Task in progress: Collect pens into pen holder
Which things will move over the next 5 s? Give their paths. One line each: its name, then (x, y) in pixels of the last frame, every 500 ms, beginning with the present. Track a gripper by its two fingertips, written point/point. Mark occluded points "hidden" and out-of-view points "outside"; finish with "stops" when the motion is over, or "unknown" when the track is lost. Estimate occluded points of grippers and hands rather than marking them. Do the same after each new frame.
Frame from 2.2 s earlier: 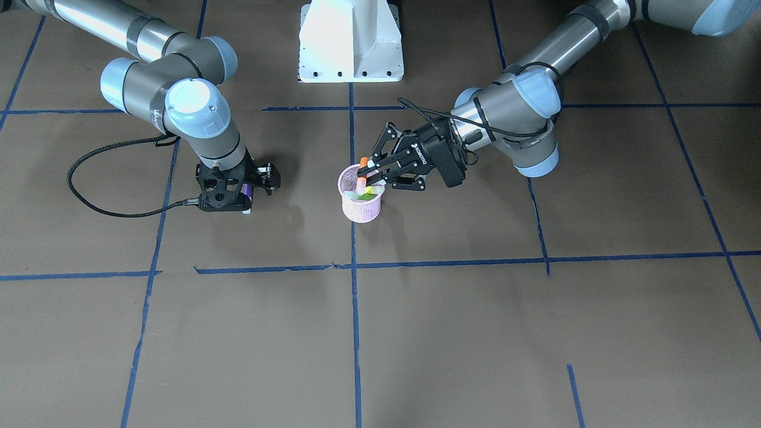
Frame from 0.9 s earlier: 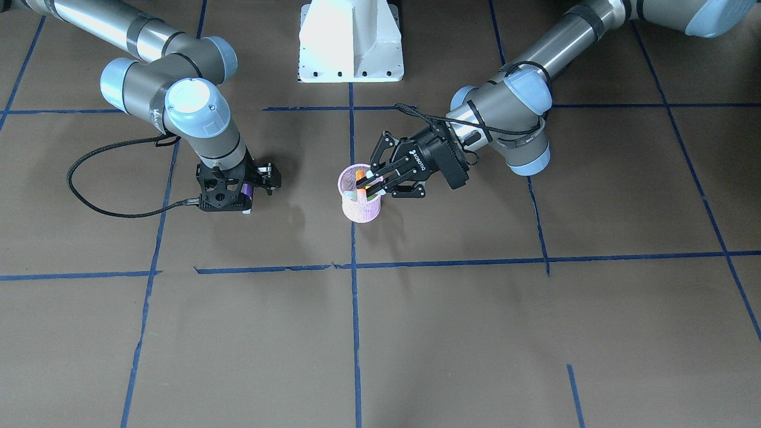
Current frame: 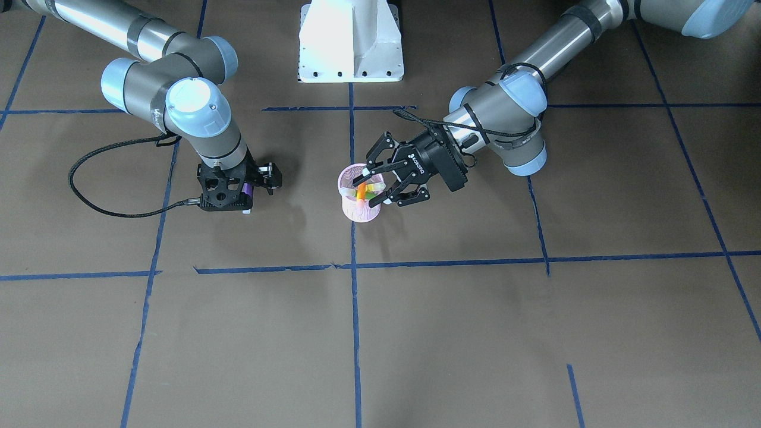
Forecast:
robot's left gripper: (371, 207)/(352, 182) (381, 213)/(352, 176) (388, 189)/(346, 155) (464, 176)/(415, 157) (614, 203)/(559, 190) (727, 227)/(667, 216) (746, 230)/(685, 220) outside/(705, 222) outside/(707, 222) outside/(721, 219) outside/(760, 220)
robot's right gripper: (270, 191)/(229, 192) (273, 190)/(232, 192) (273, 191)/(232, 193) (272, 192)/(231, 193) (269, 192)/(228, 193) (267, 193)/(227, 193) (265, 193)/(234, 193) (261, 192)/(242, 193) (260, 192)/(247, 192) stops

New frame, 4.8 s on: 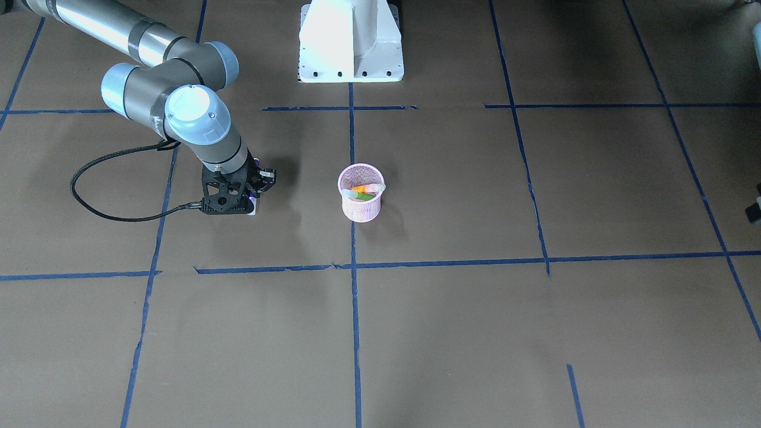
purple pen: (254, 187) (260, 188) (278, 184) (302, 181) (330, 179) (358, 177) (362, 178) (364, 179) stops
robot's left gripper: outside/(748, 217) outside outside stops
robot's right gripper: (257, 193)/(250, 193) (263, 195)/(255, 196) (284, 191)/(276, 191) (319, 181)/(310, 181) (350, 188)/(341, 190) (373, 185)/(364, 188) (369, 180)/(360, 183) (368, 173)/(360, 177) (368, 177)/(359, 180) (371, 181)/(362, 185) (376, 182)/(335, 199)

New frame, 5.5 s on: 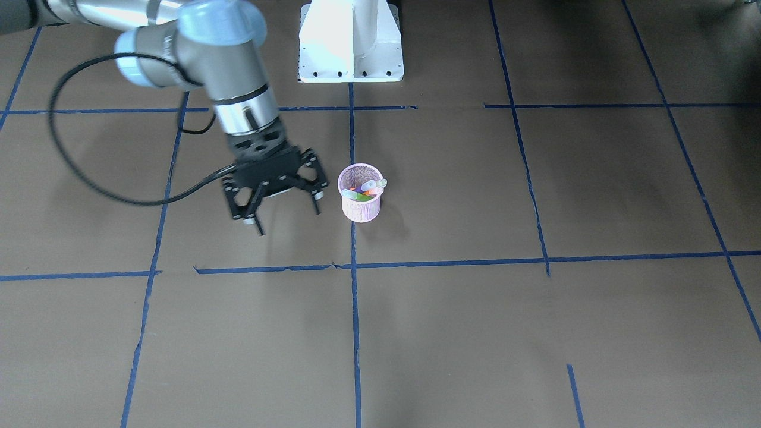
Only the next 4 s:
robot's right gripper: (301, 217)/(250, 236) (167, 233)/(112, 250) outside outside outside outside outside outside outside

